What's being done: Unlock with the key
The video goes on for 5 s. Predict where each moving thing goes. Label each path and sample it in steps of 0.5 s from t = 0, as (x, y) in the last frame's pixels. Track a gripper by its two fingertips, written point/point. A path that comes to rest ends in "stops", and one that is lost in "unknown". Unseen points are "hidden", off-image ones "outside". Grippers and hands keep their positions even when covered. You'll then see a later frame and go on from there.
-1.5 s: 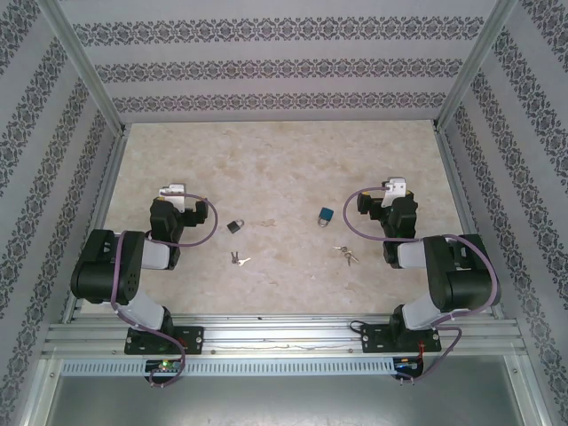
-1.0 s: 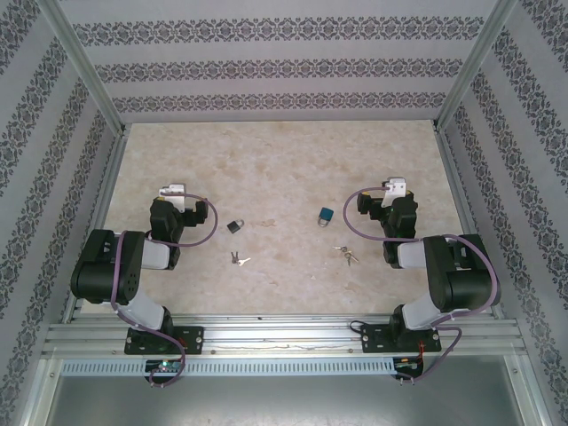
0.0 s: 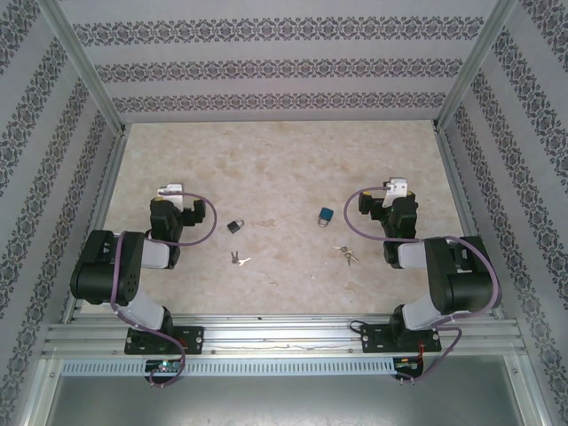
small silver keys on a ring: (239, 260) (239, 260) (239, 260) (239, 260) (239, 260) (239, 260) (239, 260) (246, 247) (254, 234) (276, 202) (289, 189)
robot's left gripper: (167, 198)/(197, 198) (147, 175)/(176, 164) (182, 205)/(195, 197) (215, 232)/(225, 227) (227, 258)/(235, 254) (229, 265)/(237, 262) (231, 266)/(238, 263) (238, 260)/(241, 259) (248, 251)/(248, 251) (273, 200)/(273, 200) (286, 190)/(287, 190)
robot's right gripper: (368, 190)/(398, 191) (395, 163)/(419, 178) (360, 179)/(371, 187) (312, 217)/(322, 219) (305, 222)/(315, 223) (305, 221)/(316, 223) (306, 223)/(317, 225) (306, 223)/(316, 225) (305, 224)/(316, 225) (298, 204)/(306, 208) (292, 186)/(296, 188)

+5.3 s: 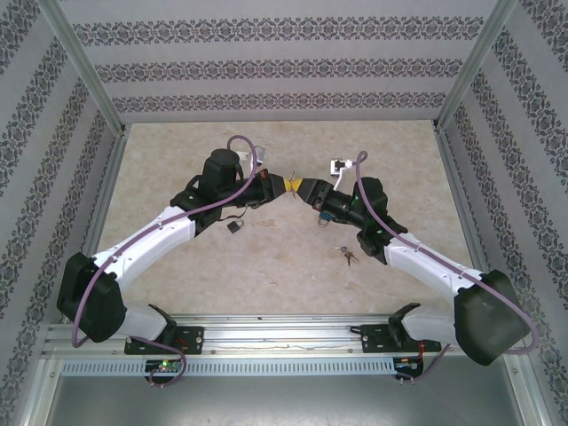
small silver keys on a ring: (294, 185) (296, 185) (302, 182) (296, 187) (287, 196) (283, 202) (283, 205) (283, 204) (283, 201) (283, 198) (288, 192)
robot's left gripper: (289, 187)/(289, 187) (292, 187)/(292, 187) (291, 187)/(294, 185) (274, 176)/(279, 175) (279, 185)/(284, 185) (281, 188)/(286, 188) (283, 189)/(287, 189) (283, 188)/(287, 187) (286, 186)/(287, 186) (282, 185)/(282, 185) (280, 181)/(280, 181)
robot's right gripper: (293, 183)/(297, 186) (295, 183)/(297, 184) (297, 182)/(297, 182) (300, 182)/(300, 182) (288, 198)/(288, 198) (285, 202)/(285, 202) (285, 203)/(285, 203) (286, 201)/(286, 201) (287, 199)/(287, 199) (300, 185)/(303, 185) (304, 187)/(310, 189)

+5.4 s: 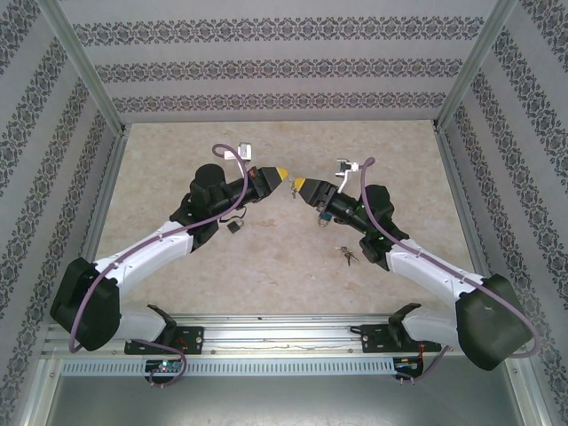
robot's left gripper: (286, 173)/(286, 173) (288, 171)/(288, 171) (288, 171)/(288, 171) (286, 168)/(286, 168) (280, 170)/(284, 167) (283, 179)/(291, 177) (286, 184)/(290, 183) (287, 184)/(289, 183) (286, 182)/(286, 182) stops

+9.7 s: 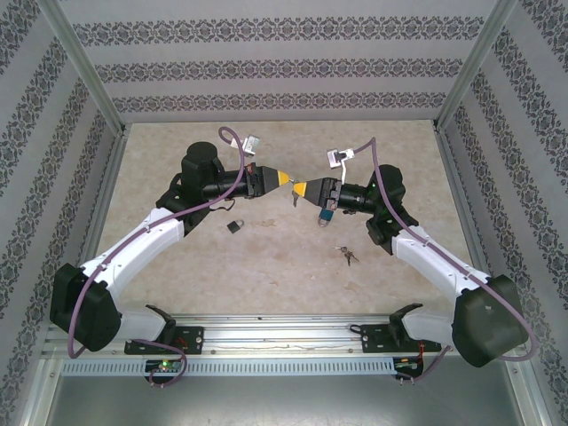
small silver keys on a ring: (295, 192) (294, 192) (298, 195) (297, 203) (300, 209) (303, 209) (303, 209) (303, 211) (303, 212) (305, 212) (311, 213)
robot's left gripper: (287, 179)/(288, 178) (288, 178)/(288, 178) (258, 176)/(267, 169) (232, 211)/(251, 200) (228, 215)/(251, 209) (228, 219)/(251, 215) (231, 229)/(251, 226) (225, 234)/(244, 228) (223, 232)/(241, 221) (227, 235)/(245, 222) (228, 234)/(242, 224)
robot's right gripper: (294, 188)/(294, 188) (294, 188)/(294, 188) (299, 192)/(299, 192) (297, 201)/(297, 201) (300, 207)/(300, 207) (301, 207)/(302, 207) (302, 206)/(302, 206) (303, 209)/(303, 209) (303, 210)/(303, 210) (305, 210)/(305, 210) (310, 210)/(310, 210)

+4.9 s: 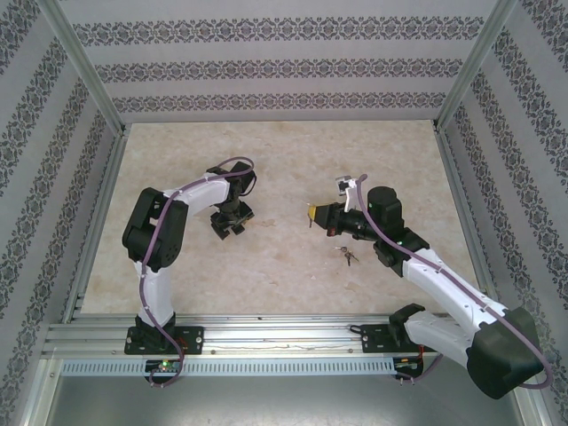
small silver keys on a ring: (311, 213) (311, 212) (310, 212) (310, 211) (310, 212) (312, 212) (310, 215) (304, 221) (295, 224) (280, 221) (270, 213)
black padlock: (236, 228) (235, 229) (235, 230) (235, 230) (235, 230) (236, 229) (242, 222) (251, 212) (253, 199) stops
robot's left gripper: (227, 235)/(242, 224) (231, 233)/(239, 227) (231, 234)/(239, 227) (231, 234)/(240, 226) (231, 234)/(241, 225) (232, 234)/(241, 227) (232, 233)/(240, 227) (249, 218)/(256, 210) (251, 200)/(258, 191) stops
robot's right gripper: (310, 210)/(310, 210) (312, 210)/(312, 210) (311, 210)/(311, 210) (311, 210)/(311, 210) (311, 211)/(311, 211) (313, 210)/(313, 210) (314, 210)/(314, 210) (303, 220)/(304, 220) (294, 225)/(294, 225) (281, 221)/(281, 221) (269, 212)/(270, 212)

